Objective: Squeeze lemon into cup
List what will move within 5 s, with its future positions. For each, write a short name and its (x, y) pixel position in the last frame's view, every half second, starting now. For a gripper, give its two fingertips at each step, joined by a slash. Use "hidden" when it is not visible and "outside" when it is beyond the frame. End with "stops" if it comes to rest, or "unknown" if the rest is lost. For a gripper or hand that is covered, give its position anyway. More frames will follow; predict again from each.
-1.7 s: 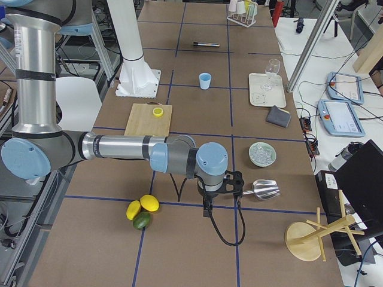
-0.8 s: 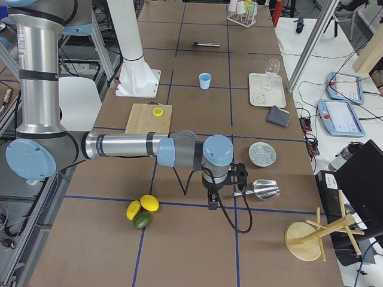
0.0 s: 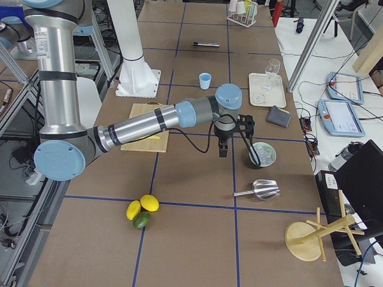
robot's left gripper: outside outside/(221, 3) (225, 0)/(222, 5) stops
robot's right gripper: (221, 137)/(222, 155) (216, 110)/(214, 126) (199, 101)/(197, 114) (181, 99)/(179, 111) (169, 98)/(167, 110) (166, 100)/(164, 111) (165, 104)/(164, 114) (163, 105)/(161, 115) stops

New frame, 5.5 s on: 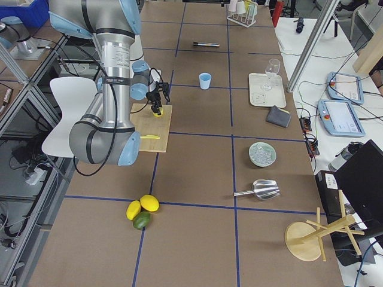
yellow lemon slice: (159, 111) (159, 109) (160, 108) (170, 103) (183, 94) (196, 84) (206, 75) (209, 71) (208, 73) (207, 74) hidden
robot's right gripper: (161, 108)/(160, 115) (161, 108)/(160, 114) (161, 108)/(160, 112) (170, 103)/(169, 108) (186, 93)/(184, 98) (201, 81)/(200, 86) (209, 73)/(208, 77) stops

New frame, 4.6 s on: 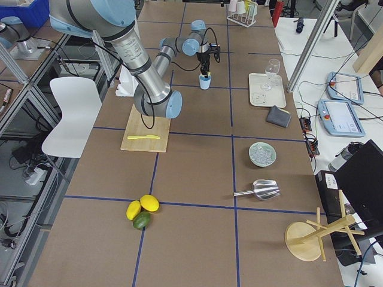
robot's left gripper: (224, 3)/(221, 7) (224, 3)/(221, 7) (224, 4)/(221, 9) (221, 16)/(218, 21) (217, 22)/(215, 27) (214, 27)/(212, 32) (209, 36)/(207, 42) (208, 40)/(206, 46) stops
robot's right gripper: (208, 74)/(206, 78) (208, 72)/(206, 79) (210, 69)/(207, 78) (220, 81)/(219, 92) (230, 101)/(232, 113) (229, 118)/(233, 133) (228, 122)/(232, 138) stops

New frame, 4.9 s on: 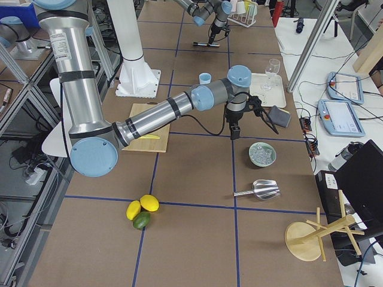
steel muddler with black tip: (206, 44) (211, 40) (215, 36) (220, 33) (225, 31) (230, 29) (233, 28) (233, 30) (230, 31) (222, 39) (216, 48)
robot's left gripper: (209, 42)/(207, 47) (208, 44)/(207, 47) (212, 40)/(212, 42) (224, 30)/(223, 32) (234, 19)/(234, 21) (235, 20)/(234, 22) (235, 27)/(234, 29) (235, 25)/(234, 26) (231, 27)/(230, 28) (222, 35)/(220, 37) (217, 46)/(215, 48)
robot's right gripper: (228, 123)/(232, 139) (228, 123)/(232, 139) (228, 122)/(233, 138) (229, 123)/(232, 139) (229, 125)/(232, 141) (228, 125)/(232, 141) (228, 127)/(232, 143) (230, 133)/(233, 150) (233, 158)/(235, 178) (228, 174)/(230, 196) (228, 178)/(231, 200)

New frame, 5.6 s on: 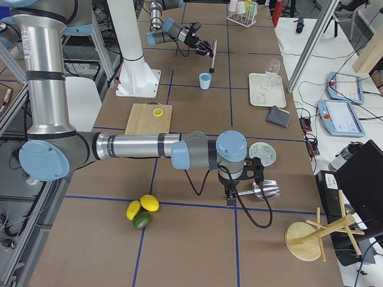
steel muddler with black tip: (213, 57) (210, 61) (209, 64) (208, 67) (208, 69) (207, 70) (206, 64) (206, 55) (208, 48) (211, 42) (211, 38)
robot's left gripper: (214, 54)/(213, 56) (211, 58)/(209, 60) (210, 61)/(208, 64) (210, 64)/(208, 67) (209, 66)/(207, 68) (209, 67)/(207, 69) (208, 63)/(206, 65) (208, 51)/(205, 53) (209, 46)/(206, 48) (211, 42)/(208, 43) (216, 35)/(214, 36)

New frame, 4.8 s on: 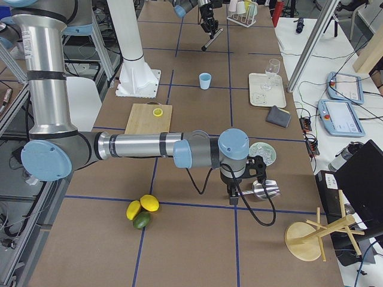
robot's left gripper: (214, 39)/(211, 40) (216, 34)/(215, 35) (212, 34)/(212, 36) (209, 34)/(209, 37) (209, 33)/(208, 35) (210, 36)/(209, 38) (209, 38)/(208, 41) (208, 39)/(208, 41) (209, 38)/(208, 43) (211, 37)/(210, 44) (222, 30)/(222, 37)

